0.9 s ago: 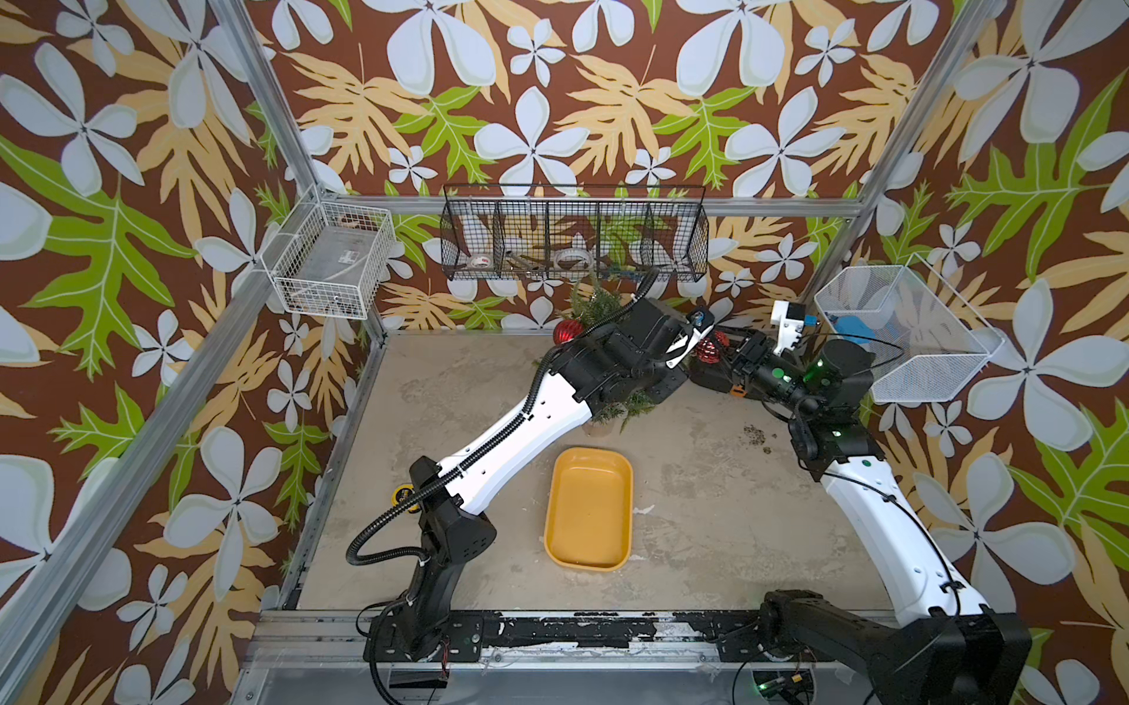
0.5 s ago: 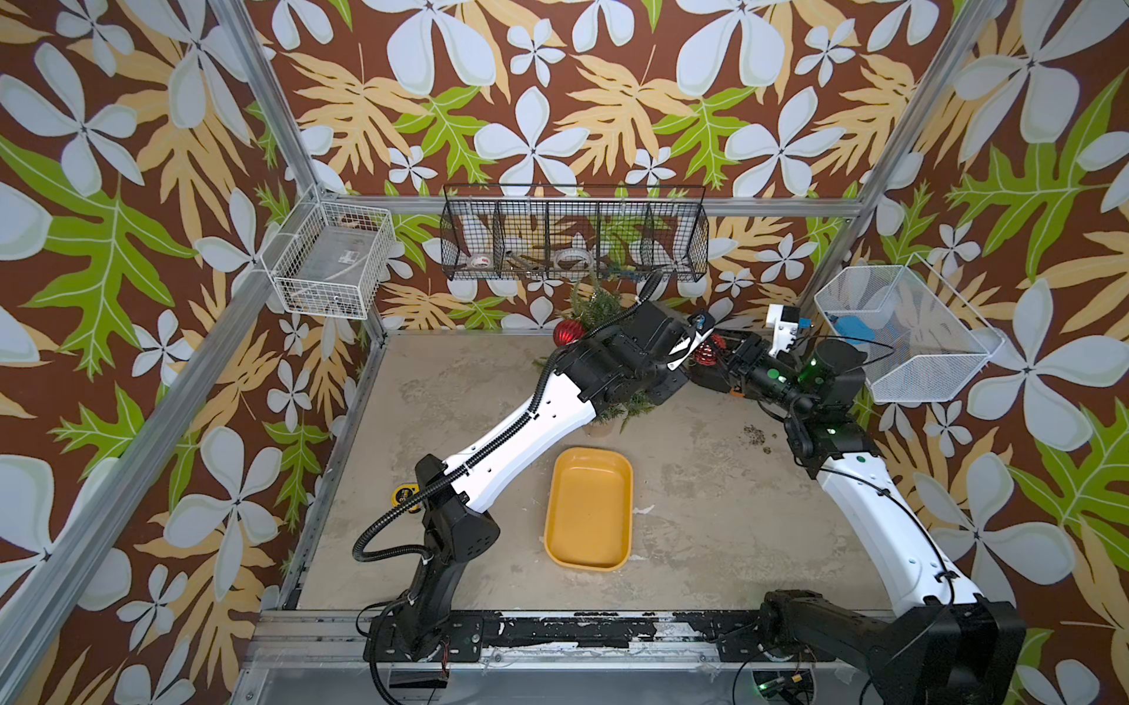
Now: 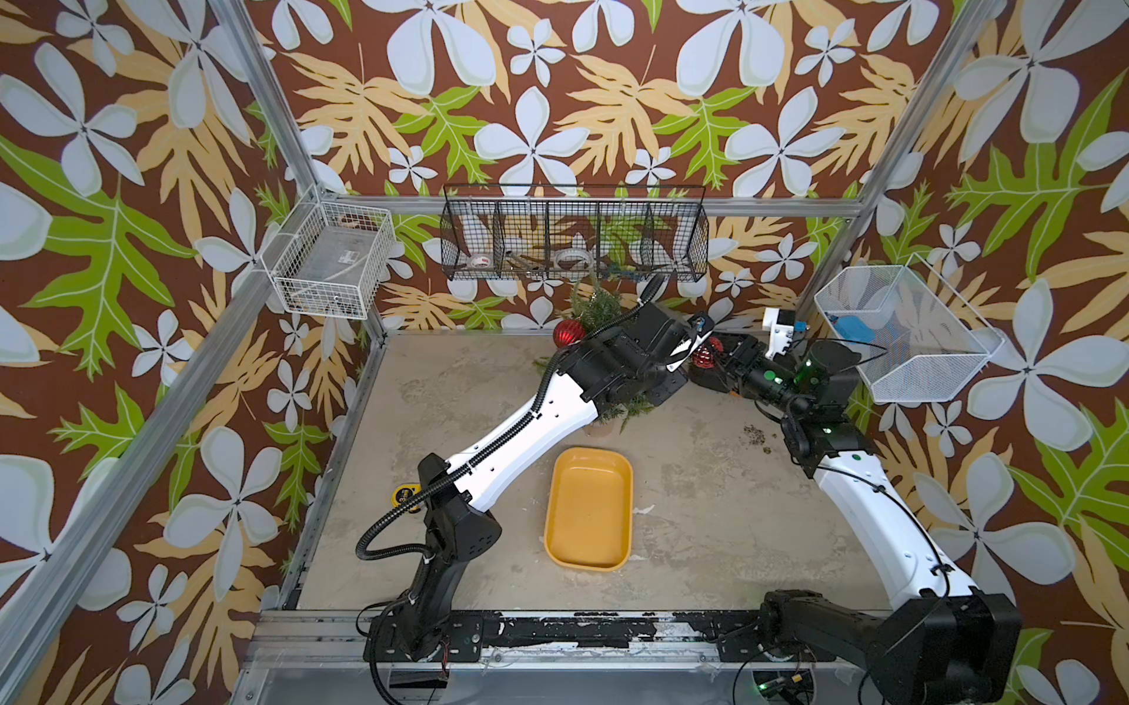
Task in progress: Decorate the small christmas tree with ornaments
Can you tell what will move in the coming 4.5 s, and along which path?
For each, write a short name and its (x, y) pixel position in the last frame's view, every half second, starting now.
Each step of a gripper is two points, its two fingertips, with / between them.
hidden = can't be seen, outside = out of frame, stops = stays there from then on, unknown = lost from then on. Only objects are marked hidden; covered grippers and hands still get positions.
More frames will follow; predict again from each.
red patterned ball ornament: (706, 354) (704, 360) (704, 364) (703, 367) (698, 373) (686, 386) (676, 388) stops
robot's left gripper: (671, 366)/(672, 368) (669, 369)/(670, 370) (663, 360)/(673, 371) (662, 356)/(674, 369) (662, 354)/(675, 368) (661, 353)/(675, 368) (596, 324)/(644, 363) (430, 401)/(483, 402) (418, 455)/(466, 449) (420, 429)/(465, 424)
robot's right gripper: (701, 335)/(704, 347) (699, 343)/(703, 355) (699, 350)/(703, 362) (701, 351)/(704, 365) (701, 348)/(704, 368) (700, 351)/(705, 371) (720, 341)/(752, 357) (743, 431)/(791, 444) (735, 434)/(778, 442) (723, 427)/(769, 432)

